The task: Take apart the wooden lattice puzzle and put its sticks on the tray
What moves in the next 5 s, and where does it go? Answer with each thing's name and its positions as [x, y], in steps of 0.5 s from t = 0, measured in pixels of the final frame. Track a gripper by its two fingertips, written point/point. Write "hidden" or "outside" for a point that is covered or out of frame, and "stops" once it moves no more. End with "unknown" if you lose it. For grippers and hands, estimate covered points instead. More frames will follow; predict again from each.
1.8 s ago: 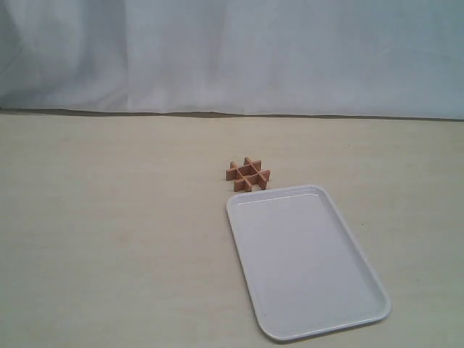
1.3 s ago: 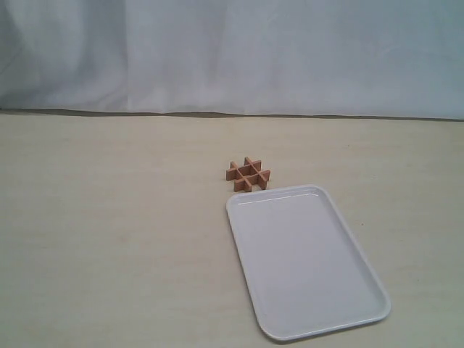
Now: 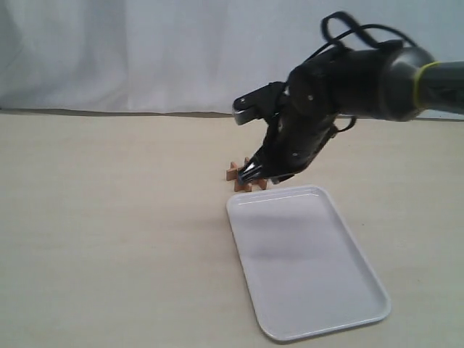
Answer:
notched wooden stick: [256, 173] [256, 173] [256, 173] [256, 173] [256, 173] [256, 173] [256, 173] [255, 173] [255, 167] [258, 156] [273, 165]
robot's right gripper: [277, 174]/[279, 173] [246, 179]/[257, 173] [269, 182]/[283, 174] [265, 176]/[279, 168] [263, 182]/[276, 175] [253, 174]/[267, 169] [259, 183]/[272, 177] [258, 182]/[269, 177] [262, 180]/[265, 178] [264, 156]/[267, 155] [283, 164]/[286, 162]

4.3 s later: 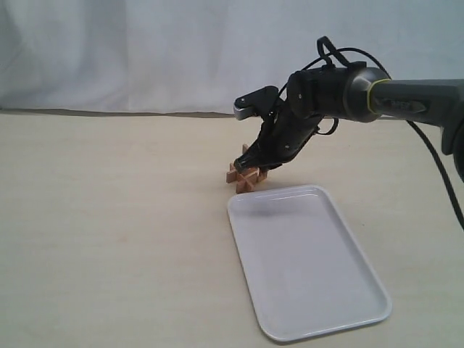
notched wooden stick: [254, 162] [264, 148] [289, 208] [293, 221] [298, 225] stops
robot's right gripper: [263, 167]/[266, 166] [271, 152]/[274, 150] [300, 213]/[303, 211] [307, 224]/[310, 224] [303, 228]/[318, 226] [309, 185]/[333, 179] [250, 183]/[269, 172] [239, 193]/[256, 184] [239, 185]/[256, 176] [240, 187]/[257, 178] [240, 189]/[252, 183]

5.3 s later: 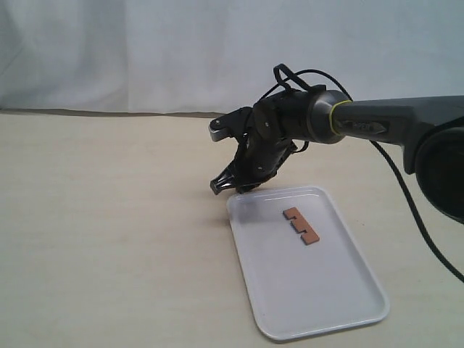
notched wooden stick: hidden hidden [241, 177] [241, 175] [240, 174] [239, 169] [245, 161] [261, 182] [273, 239] [261, 247] [257, 251]
robot's right gripper: [240, 189]/[252, 183] [240, 189]/[252, 183] [237, 184]/[249, 178] [236, 187]/[253, 178] [247, 185]/[256, 181] [249, 181]/[252, 179] [252, 159]/[255, 157] [271, 186]/[274, 185] [285, 245]/[289, 245] [264, 243]/[287, 244] [313, 226]/[338, 212]

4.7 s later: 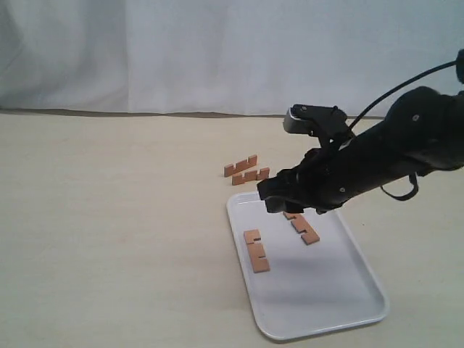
robot's right gripper: [265, 208]/[292, 206] [333, 229]/[358, 214] [305, 183]/[330, 170] [281, 147]/[305, 136] [256, 169]/[275, 158] [252, 177]/[269, 164] [248, 179]/[266, 161] [246, 182]/[264, 164] [247, 180]/[267, 164] [248, 185]/[269, 174] [246, 184]/[267, 172]

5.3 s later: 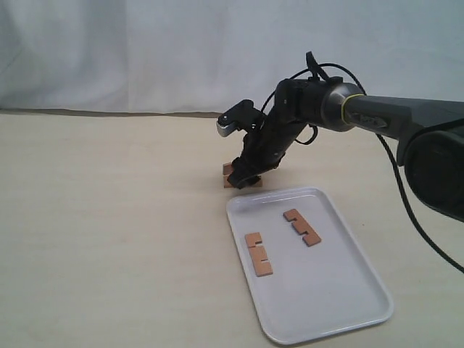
notched wooden stick: [259, 254] [259, 255] [259, 256] [259, 262] [259, 265] stops
notched wooden stick: [243, 181] [243, 183] [243, 185] [230, 180] [236, 180] [261, 201] [276, 223] [273, 238] [270, 244] stops
robot's right gripper: [239, 184]/[258, 167] [236, 187]/[256, 169] [242, 192]/[251, 183] [229, 186]/[237, 177] [223, 165]/[232, 156] [257, 201]/[268, 192] [273, 229]/[287, 223] [271, 236]/[285, 229] [259, 212]/[285, 198] [231, 165]/[254, 147] [235, 178]/[246, 148]

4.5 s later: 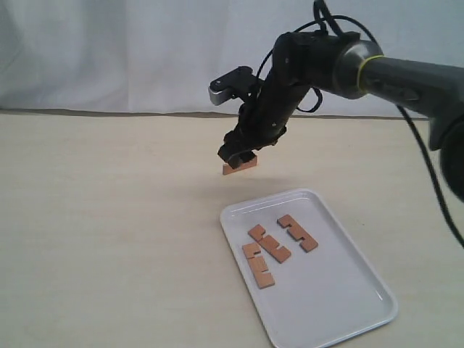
notched wooden stick: [240, 165] [240, 165] [240, 166] [243, 173] [246, 182] [245, 186] [244, 188] [244, 189] [244, 189] [243, 188] [259, 183]
robot's right gripper: [233, 164]/[255, 148] [234, 177]/[246, 148] [236, 183]/[243, 155] [238, 168]/[239, 165] [245, 161]/[246, 159] [286, 156]/[288, 155] [277, 159]/[279, 157] [238, 172]/[255, 157] [234, 193]/[251, 178] [239, 198]/[254, 182] [238, 172]/[246, 162]

